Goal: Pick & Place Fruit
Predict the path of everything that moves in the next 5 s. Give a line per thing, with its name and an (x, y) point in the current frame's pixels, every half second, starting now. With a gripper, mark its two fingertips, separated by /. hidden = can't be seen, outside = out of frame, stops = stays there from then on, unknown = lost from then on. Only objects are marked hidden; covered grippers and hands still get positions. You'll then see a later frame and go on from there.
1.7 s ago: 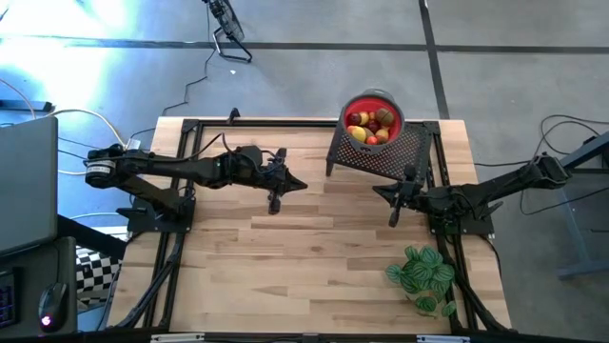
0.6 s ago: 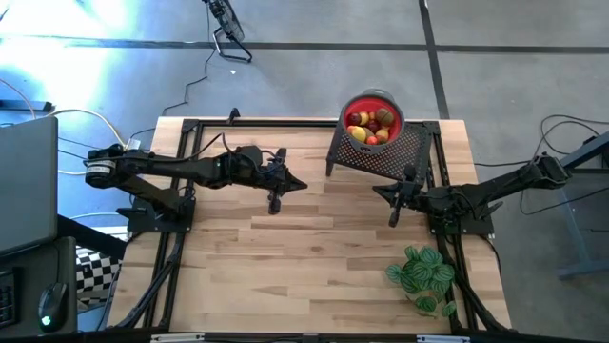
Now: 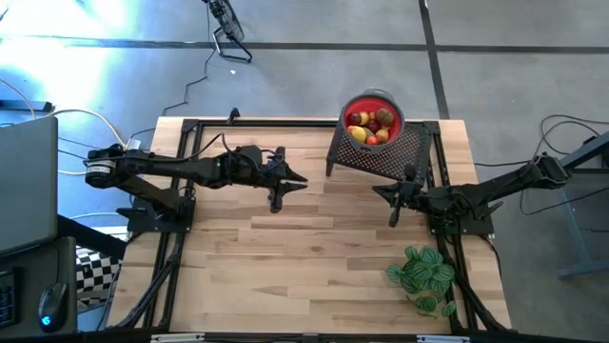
robot's left gripper: (308, 180)/(308, 185) (307, 175)/(307, 191) (307, 174)/(308, 192) (295, 168)/(303, 182) (295, 161)/(304, 172) (293, 159)/(305, 167) (292, 153)/(305, 161) (273, 171)/(288, 176) (267, 173)/(282, 177) (267, 186)/(281, 189) (265, 191)/(280, 195)
robot's right gripper: (372, 188)/(372, 188) (372, 188)/(372, 188) (372, 188)/(372, 188) (372, 187)/(372, 187) (371, 200)/(371, 200) (371, 206)/(371, 205) stops

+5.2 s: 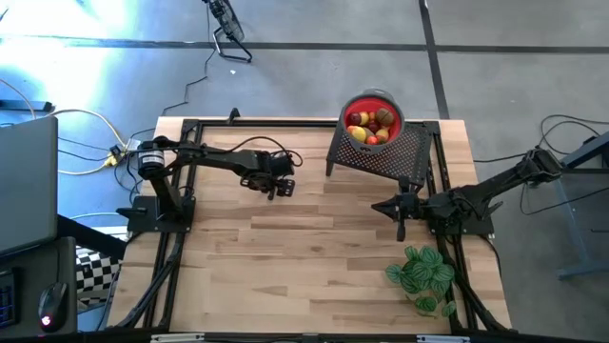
knife with dark handle: (276, 177) (276, 177) (276, 177) (276, 177) (276, 177) (276, 177) (276, 176) (277, 176) (278, 176) (285, 169) (306, 155)
robot's left gripper: (265, 191)/(280, 195) (265, 191)/(280, 195) (265, 190)/(280, 194) (265, 190)/(280, 194) (266, 190)/(278, 193) (267, 191)/(276, 193) (266, 191)/(273, 193) (267, 192)/(271, 193) (268, 192)/(271, 193) (275, 186)/(278, 187) (293, 174)/(296, 176)

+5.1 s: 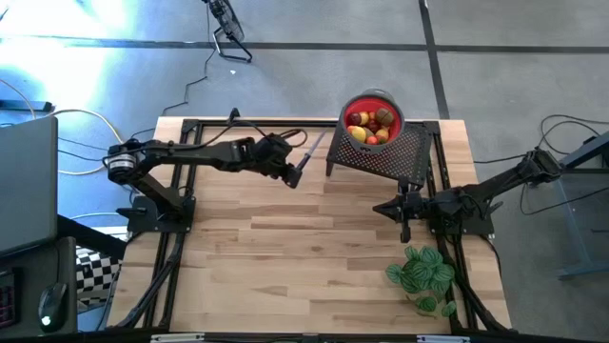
knife with dark handle: (311, 152) (327, 141) (338, 147) (347, 149) (348, 151) (348, 151) (348, 151) (348, 151) (348, 152) (356, 145) (374, 140)
robot's left gripper: (296, 172)/(298, 174) (311, 164)/(312, 166) (325, 166)/(325, 170) (334, 164)/(335, 168) (335, 167)/(335, 171) (335, 167)/(335, 171) (334, 168)/(334, 172) (334, 168)/(334, 172) (333, 162)/(335, 172) (321, 146)/(322, 160) (287, 119)/(290, 128)
robot's right gripper: (373, 209)/(373, 209) (374, 206)/(374, 206) (380, 193)/(380, 189) (369, 184)/(370, 170) (347, 175)/(349, 159) (334, 172)/(335, 157) (336, 169)/(336, 157) (336, 165)/(336, 161) (336, 166)/(336, 161) (336, 155)/(337, 151) (350, 140)/(352, 137)

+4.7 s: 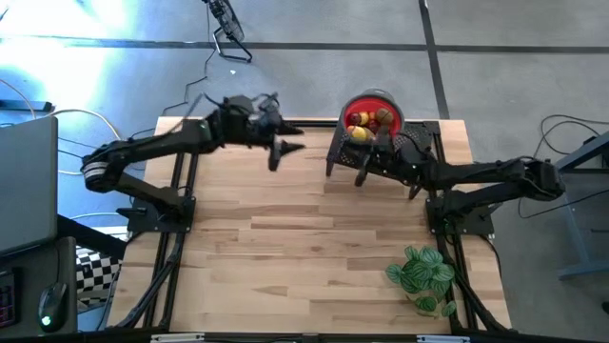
knife with dark handle: (359, 142) (384, 139) (410, 137) (415, 136) (415, 134) (414, 135) (413, 140) (413, 144) stops
robot's left gripper: (304, 133)/(305, 146) (283, 120)/(287, 130) (282, 122)/(285, 133) (282, 122)/(285, 133) (280, 126)/(283, 136) stops
robot's right gripper: (340, 147)/(342, 143) (360, 132)/(362, 130) (406, 131)/(410, 131) (415, 138)/(419, 138) (413, 139)/(417, 140) (411, 141)/(415, 142) (412, 150)/(416, 150) (412, 152)/(416, 152) stops

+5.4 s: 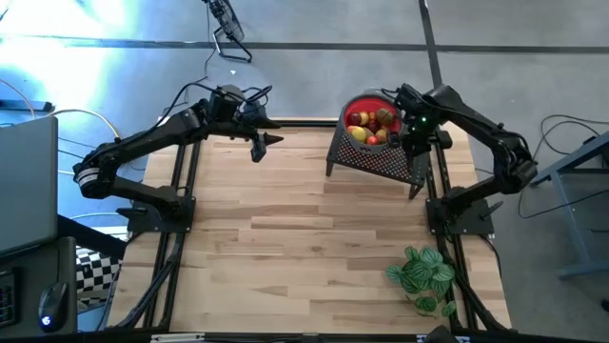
robot's left gripper: (280, 127)/(282, 138) (280, 127)/(282, 138) (280, 127)/(282, 138) (280, 127)/(282, 138) (280, 126)/(283, 137) (280, 126)/(283, 137) (280, 126)/(283, 137) (281, 125)/(283, 136) (251, 120)/(253, 124) (252, 146)/(252, 146) (248, 160)/(248, 160)
robot's right gripper: (408, 156)/(412, 156) (408, 157)/(412, 156) (404, 152)/(414, 151) (405, 149)/(415, 148) (400, 131)/(400, 131) (376, 151)/(376, 151) (375, 164)/(375, 164) (393, 167)/(393, 167) (402, 168)/(402, 168) stops

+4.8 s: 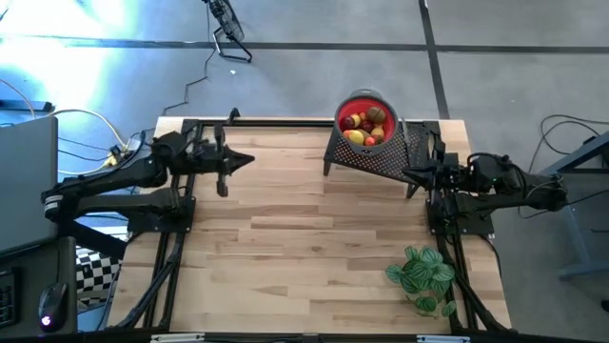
robot's left gripper: (255, 157)/(255, 157) (247, 174)/(247, 174) (229, 177)/(229, 177) (215, 171)/(215, 171) (204, 172)/(204, 172) (213, 179)/(213, 179) (240, 195)/(240, 195) stops
robot's right gripper: (402, 171)/(402, 171) (402, 171)/(402, 171) (402, 171)/(402, 171) (402, 171)/(402, 171) (402, 171)/(402, 171) (402, 171)/(402, 171) (403, 172)/(403, 171) (417, 169)/(417, 168) (415, 169)/(415, 169) (389, 183)/(389, 183) (384, 190)/(384, 190)

